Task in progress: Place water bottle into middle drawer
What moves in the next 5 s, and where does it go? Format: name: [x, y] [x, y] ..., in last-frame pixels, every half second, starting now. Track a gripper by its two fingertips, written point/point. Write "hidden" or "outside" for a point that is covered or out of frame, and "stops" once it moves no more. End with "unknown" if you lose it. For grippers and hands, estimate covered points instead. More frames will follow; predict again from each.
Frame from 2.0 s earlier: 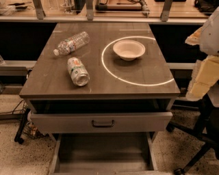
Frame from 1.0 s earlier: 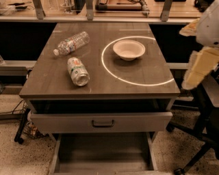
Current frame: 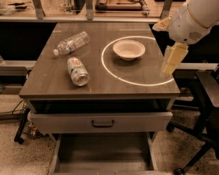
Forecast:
robot gripper with yellow fingers: [164, 76]/[154, 28] [147, 71]/[140, 26] [131, 66]/[127, 24] [103, 57]/[101, 19] [93, 53]/[93, 16] [89, 51]/[92, 15] [81, 49]/[86, 14] [75, 50]/[79, 16] [73, 52]/[75, 20] [73, 54]/[73, 24] [73, 56]/[71, 29]

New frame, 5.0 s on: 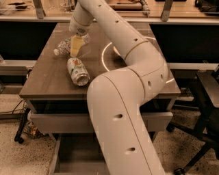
clear plastic water bottle: [72, 44] [70, 45] [73, 41] [79, 33] [84, 23] [86, 25] [93, 33] [116, 43] [125, 54] [128, 67] [131, 79]
robot gripper with yellow fingers: [73, 56]/[71, 29] [70, 53]/[69, 36] [73, 47]/[71, 33] [78, 39]/[77, 26] [82, 30]/[81, 15] [84, 33]/[83, 18] [91, 42]/[90, 25] [111, 52]/[112, 33] [120, 64]/[121, 44] [123, 77]/[123, 56] [127, 89]/[125, 68]

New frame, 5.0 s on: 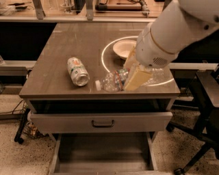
clear plastic water bottle: [131, 79] [138, 105] [140, 117] [134, 124] [125, 138] [119, 147] [115, 151] [112, 153] [107, 154] [104, 156] [105, 156]
robot gripper with yellow fingers: [127, 89]/[125, 68] [134, 115]/[132, 94] [136, 128]/[134, 107] [130, 134]/[129, 114] [121, 148]/[121, 128] [115, 157]/[116, 138] [111, 160]/[112, 142] [108, 162]/[109, 144] [103, 163]/[105, 146] [100, 164]/[103, 149] [101, 164]/[104, 148]

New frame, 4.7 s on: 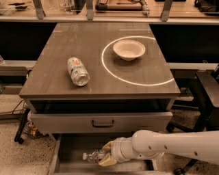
clear plastic water bottle: [104, 156] [105, 156] [106, 156] [108, 157] [108, 162] [108, 166] stops
robot gripper with yellow fingers: [100, 164]/[103, 149] [101, 164]/[104, 148] [102, 166]/[106, 143] [103, 169]/[109, 136] [105, 165]/[110, 139] [108, 163]/[113, 144] [114, 168]/[121, 140] [125, 166]/[132, 142] [132, 163]/[138, 142] [138, 160]/[142, 141] [143, 158]/[147, 139]

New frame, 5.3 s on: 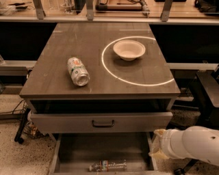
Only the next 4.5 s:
robot gripper with yellow fingers: [150, 154]/[155, 132] [163, 135]/[163, 130] [170, 126]/[170, 121] [179, 120]/[180, 113] [188, 115]/[189, 105] [192, 104]/[194, 96] [196, 93]/[198, 86] [196, 92]/[198, 85] [204, 69]/[204, 64] [212, 50]/[211, 46]

